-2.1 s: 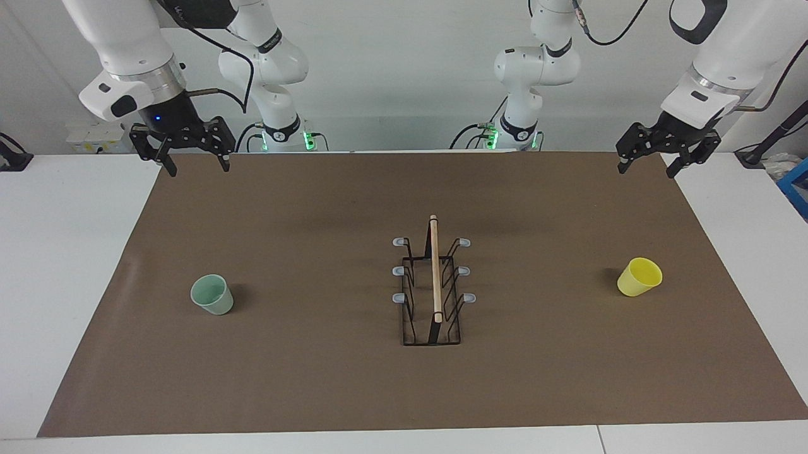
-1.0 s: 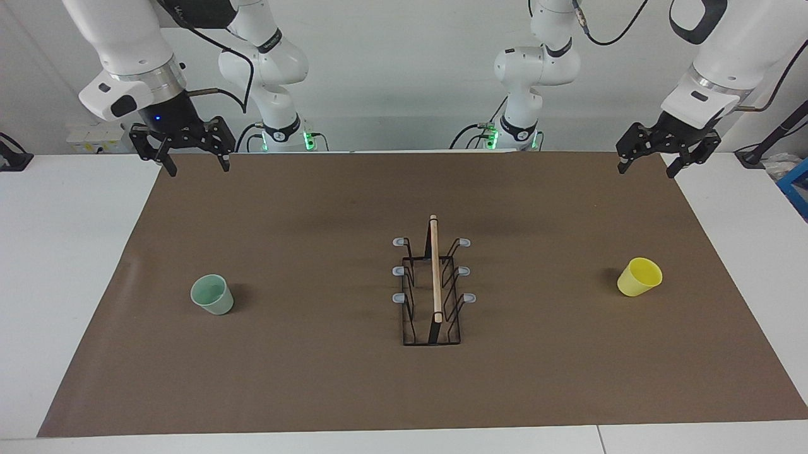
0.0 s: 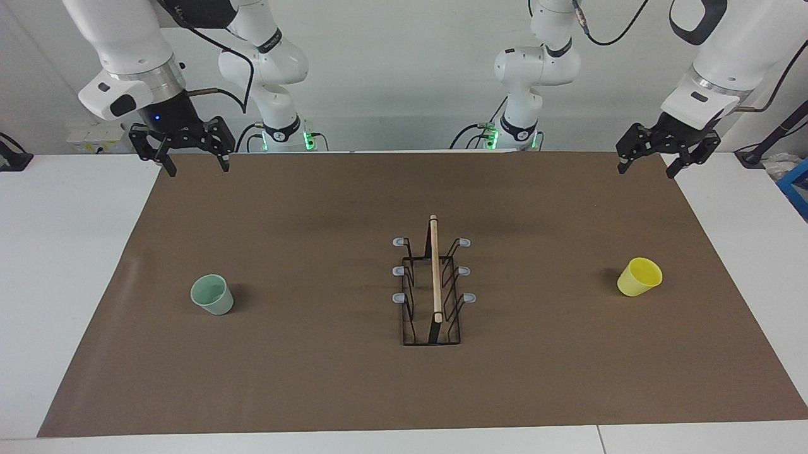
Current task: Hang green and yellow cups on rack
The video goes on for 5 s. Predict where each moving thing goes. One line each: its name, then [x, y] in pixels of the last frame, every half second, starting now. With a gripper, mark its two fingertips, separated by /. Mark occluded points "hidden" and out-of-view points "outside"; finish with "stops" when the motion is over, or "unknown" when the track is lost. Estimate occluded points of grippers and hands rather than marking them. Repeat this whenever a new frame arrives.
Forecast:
robot's left gripper: [624, 170]/[670, 173] [625, 170]/[670, 174] [622, 172]/[667, 176] [624, 174]/[668, 177] [630, 205]/[671, 205] [655, 243]/[684, 233] [669, 284]/[676, 259] [685, 300]/[673, 270] [677, 303]/[654, 274] [655, 292]/[631, 263] [643, 300]/[617, 272]
robot's right gripper: [175, 173]/[225, 169] [184, 187]/[233, 182] [200, 209]/[246, 203] [214, 232]/[258, 226] [216, 245]/[258, 236] [204, 244]/[242, 229] [199, 250]/[227, 227] [227, 285]/[238, 257] [242, 302]/[244, 273] [231, 311]/[229, 282] [221, 316]/[214, 288]

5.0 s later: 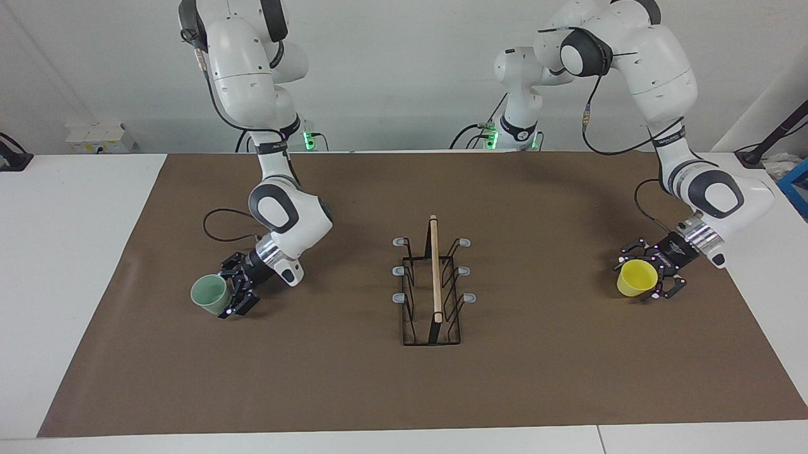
green cup: [212, 294] [204, 293] [202, 291] [197, 277] [211, 259] [245, 242] [279, 226] [305, 213] [355, 207] [393, 215] [403, 227]
yellow cup: [636, 277] [628, 281] [636, 286] [620, 254] [565, 223] [522, 227] [498, 235] [483, 241] [471, 243] [462, 244] [457, 251]
robot's left gripper: [643, 300]/[617, 272] [631, 299]/[613, 279] [641, 305]/[623, 285] [624, 270]/[619, 251] [552, 230]/[564, 215] [504, 239]/[525, 232] [482, 242]/[507, 243] [468, 249]/[493, 252] [457, 250]/[481, 254] [446, 245]/[474, 248] [458, 246]/[492, 244]
robot's right gripper: [221, 316]/[214, 288] [210, 318]/[202, 293] [206, 315]/[202, 297] [200, 301]/[201, 283] [214, 282]/[224, 264] [248, 261]/[264, 243] [286, 249]/[301, 227] [308, 232]/[322, 209] [373, 216]/[388, 193] [395, 232]/[411, 210] [407, 241]/[422, 221]

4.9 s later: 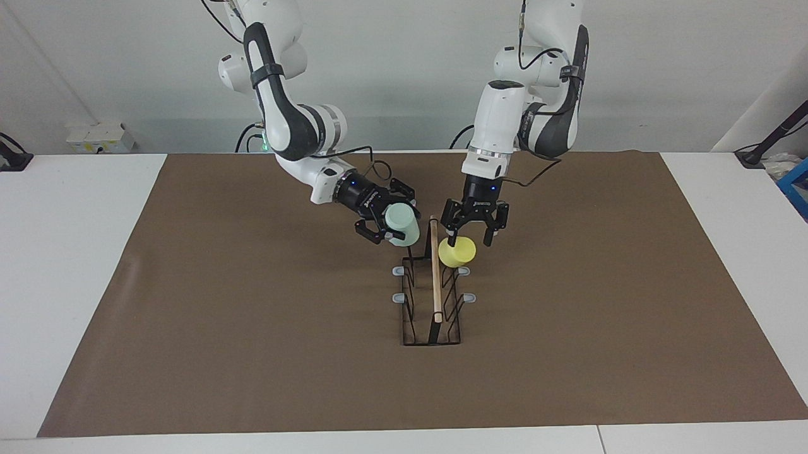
green cup: [403, 224] [403, 235] [408, 245] [409, 250] [407, 252] stops
robot's left gripper: [453, 246]/[486, 245] [480, 247]/[518, 243] [535, 237]/[577, 237] [596, 202]/[642, 206] [609, 178]/[655, 184] [604, 177]/[649, 182] stops
robot's right gripper: [408, 239]/[423, 218] [408, 249]/[422, 229] [414, 259]/[427, 240] [415, 264]/[428, 245] [406, 269]/[426, 240] [408, 269]/[427, 239] [400, 273]/[421, 245] [385, 266]/[409, 240] [373, 262]/[398, 238] [356, 256]/[384, 235] [341, 244]/[369, 226]

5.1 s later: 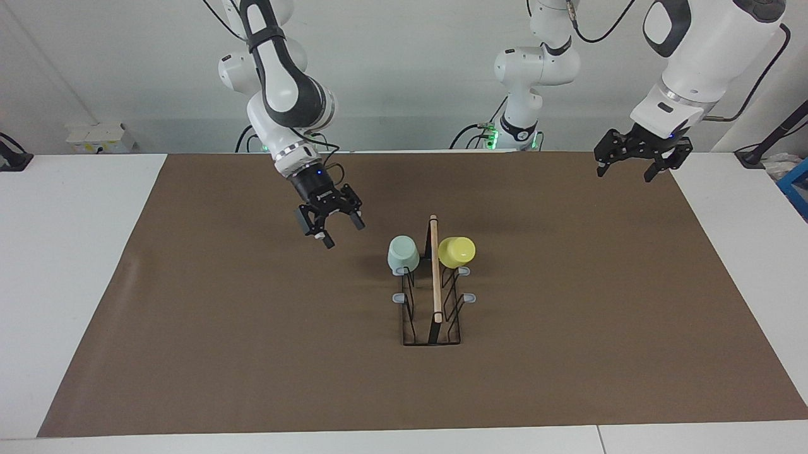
robot's right gripper: [334, 246]/[362, 229] [296, 260]/[319, 246] [259, 263]/[271, 245] [243, 253]/[253, 226] [233, 242]/[254, 210] [230, 232]/[260, 203] [224, 214]/[262, 194] [213, 209]/[253, 193] [214, 206]/[255, 195] stops

